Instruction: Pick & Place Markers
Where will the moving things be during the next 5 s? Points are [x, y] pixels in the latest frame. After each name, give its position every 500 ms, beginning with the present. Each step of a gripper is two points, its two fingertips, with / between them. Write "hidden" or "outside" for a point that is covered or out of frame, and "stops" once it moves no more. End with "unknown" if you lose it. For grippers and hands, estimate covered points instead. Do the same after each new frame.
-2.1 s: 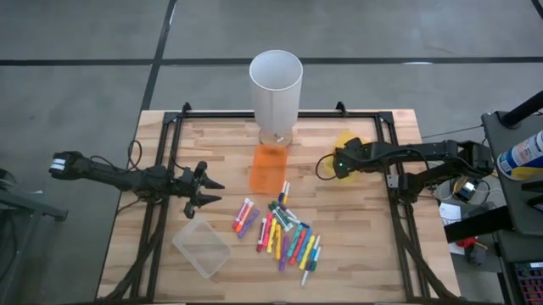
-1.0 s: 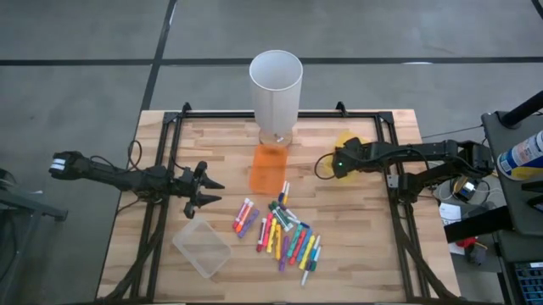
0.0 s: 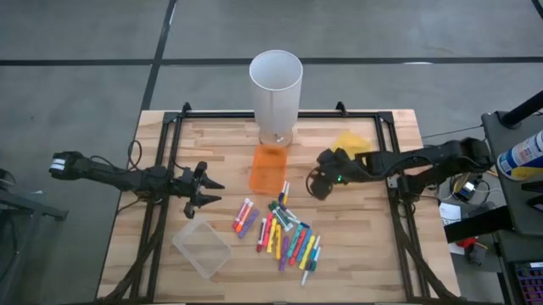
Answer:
robot's right gripper: [311, 177]/[315, 172] [300, 206]/[302, 199] [292, 220]/[294, 214] [295, 222]/[297, 216] [296, 222]/[298, 217] [296, 223]/[298, 218] [299, 224]/[302, 217] [305, 226]/[308, 219] [308, 222]/[309, 219] [310, 216]/[310, 216] [314, 207]/[314, 207]

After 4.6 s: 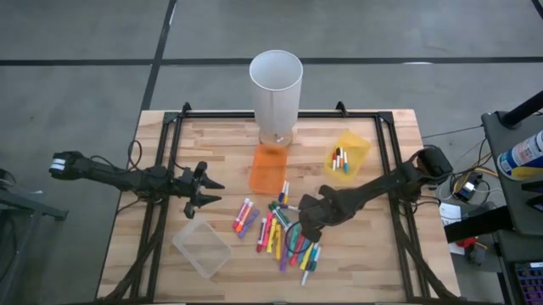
robot's right gripper: [310, 213]/[310, 213] [316, 207]/[316, 207] [316, 214]/[317, 206] [315, 213]/[316, 207] [314, 213]/[315, 210] [309, 211]/[310, 210] [320, 192]/[321, 191] [342, 164]/[343, 163] [351, 159]/[352, 159] [349, 161]/[354, 158] [340, 159]/[347, 154]

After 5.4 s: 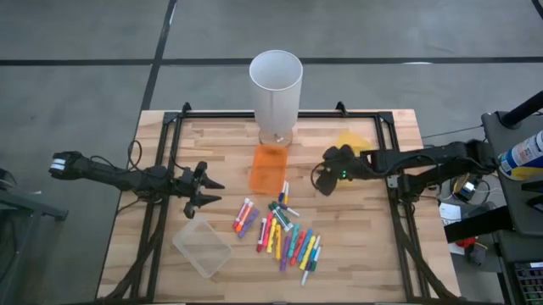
white marker with purple cap: [289, 210] hidden hidden hidden hidden hidden hidden hidden [317, 178] [345, 161] [346, 158]
robot's right gripper: [316, 173]/[319, 167] [299, 197]/[301, 192] [291, 211]/[294, 205] [292, 214]/[294, 208] [292, 215]/[294, 210] [293, 214]/[293, 213] [293, 211]/[294, 210] [303, 201]/[303, 200] [321, 182]/[322, 181] [345, 173]/[346, 172] [358, 161]/[359, 160]

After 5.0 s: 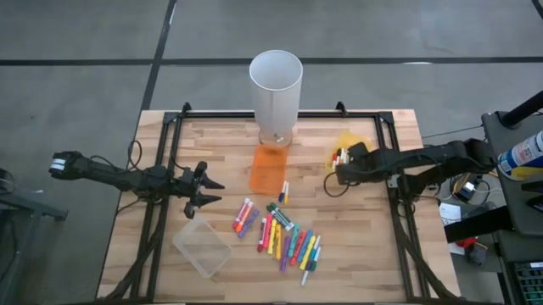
robot's right gripper: [358, 161]/[359, 160] [354, 158]/[356, 157] [354, 159]/[356, 157] [350, 160]/[358, 156] [346, 160]/[355, 156] [329, 162]/[338, 157] [306, 189]/[312, 182] [292, 200]/[298, 195] [286, 205]/[293, 199] [284, 204]/[291, 197] [283, 200]/[290, 193]

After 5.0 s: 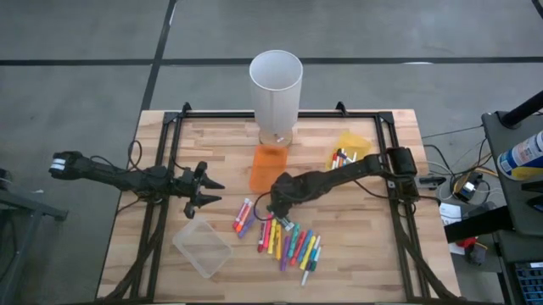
robot's right gripper: [283, 200]/[290, 193] [289, 200]/[294, 195] [294, 198]/[295, 197] [303, 192]/[303, 192] [315, 188]/[316, 188] [334, 181]/[334, 181] [351, 167]/[351, 167] [359, 167]/[359, 166] [358, 167]/[359, 167] [357, 166]/[357, 166] [351, 167]/[357, 164]

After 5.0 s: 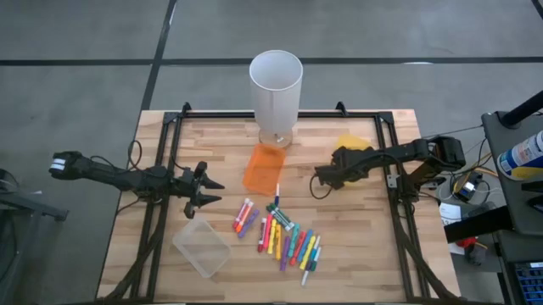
robot's right gripper: [351, 167]/[357, 164] [335, 167]/[340, 163] [306, 182]/[310, 178] [289, 194]/[294, 190] [279, 206]/[282, 203] [278, 215]/[280, 212] [278, 215]/[280, 212] [275, 210]/[281, 205] [275, 201]/[280, 196] stops

